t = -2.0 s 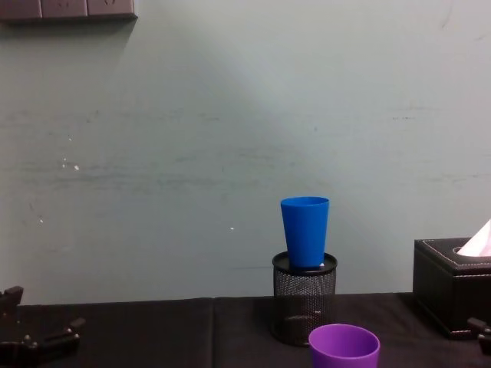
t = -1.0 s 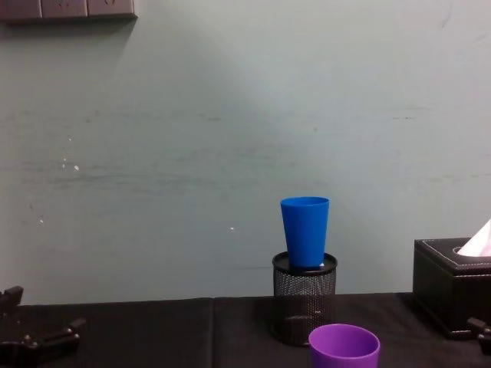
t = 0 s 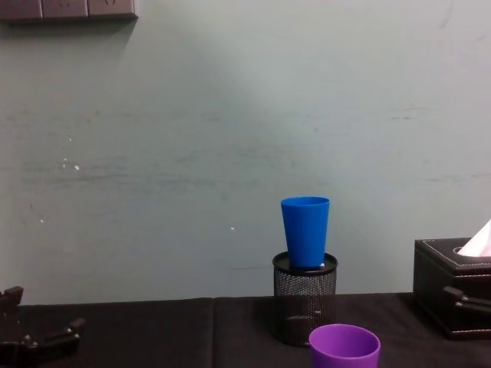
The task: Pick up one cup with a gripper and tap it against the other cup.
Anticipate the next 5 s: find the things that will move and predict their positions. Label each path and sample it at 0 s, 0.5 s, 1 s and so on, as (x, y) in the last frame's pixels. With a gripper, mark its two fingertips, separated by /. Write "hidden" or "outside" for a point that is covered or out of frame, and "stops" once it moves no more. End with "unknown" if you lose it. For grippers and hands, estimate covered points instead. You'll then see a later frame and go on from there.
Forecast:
purple plastic cup: (344, 359) (344, 359) (344, 359) (344, 359) (344, 359) (341, 357) (338, 358) (338, 358) (344, 344) (346, 317) (346, 281)
robot's right gripper: (447, 295)/outside (426, 342)/(473, 308) outside/(426, 349) outside/(396, 352) outside/(379, 340) (320, 366)/(360, 330) (309, 366)/(349, 331) (305, 366)/(345, 332) (316, 349)/(346, 324) (317, 297)/(347, 276) (316, 258)/(346, 241)

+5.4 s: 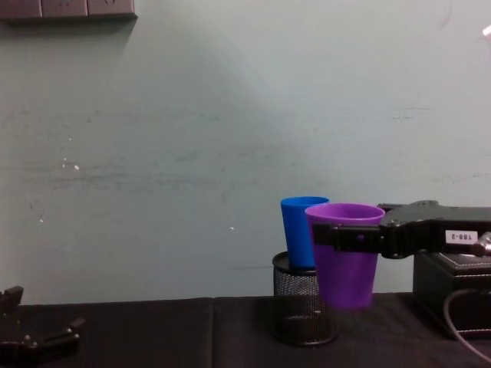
purple plastic cup: (345, 252) (345, 245) (345, 245) (345, 245) (345, 245) (345, 245) (315, 290) (305, 299) (314, 282) (325, 270) (323, 258)
robot's right gripper: (316, 230)/(346, 214) (316, 225)/(346, 209) (316, 225)/(345, 209) (316, 226)/(346, 209) (316, 226)/(346, 209) (316, 226)/(346, 209) (285, 274)/(314, 258) (276, 280)/(306, 265) (288, 262)/(317, 247) (300, 251)/(329, 237) (299, 241)/(328, 229)

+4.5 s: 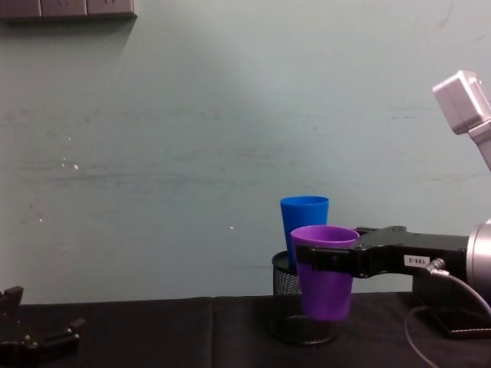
purple plastic cup: (325, 270) (323, 258) (318, 251) (320, 245) (321, 239) stops
robot's right gripper: (300, 251)/(329, 237) (299, 241)/(328, 229) (295, 233)/(324, 222) (295, 226)/(324, 216) (294, 220)/(323, 211) stops

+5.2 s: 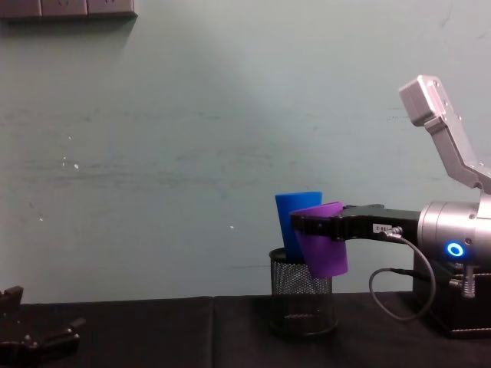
purple plastic cup: (321, 239) (321, 239) (324, 244) (332, 246) (362, 277) (367, 335) (356, 355) (352, 363) (355, 365) stops
robot's right gripper: (294, 221)/(322, 212) (294, 221)/(322, 212) (296, 225)/(325, 217) (303, 224)/(332, 215) (331, 245)/(358, 232) (336, 315)/(361, 295) (326, 345)/(351, 323) (324, 362)/(348, 337) (322, 364)/(351, 335) (321, 366)/(355, 332) (327, 309)/(364, 280)

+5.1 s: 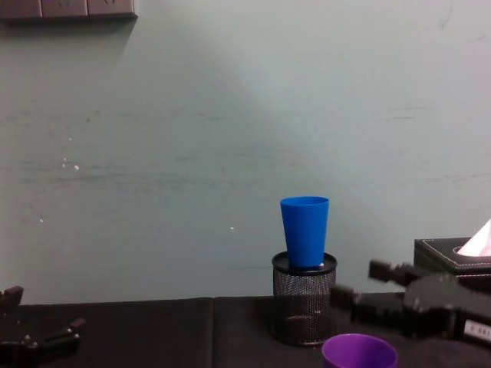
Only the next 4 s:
robot's right gripper: (333, 290)/(372, 265) (415, 273)/(471, 262) (459, 307)/outside stops

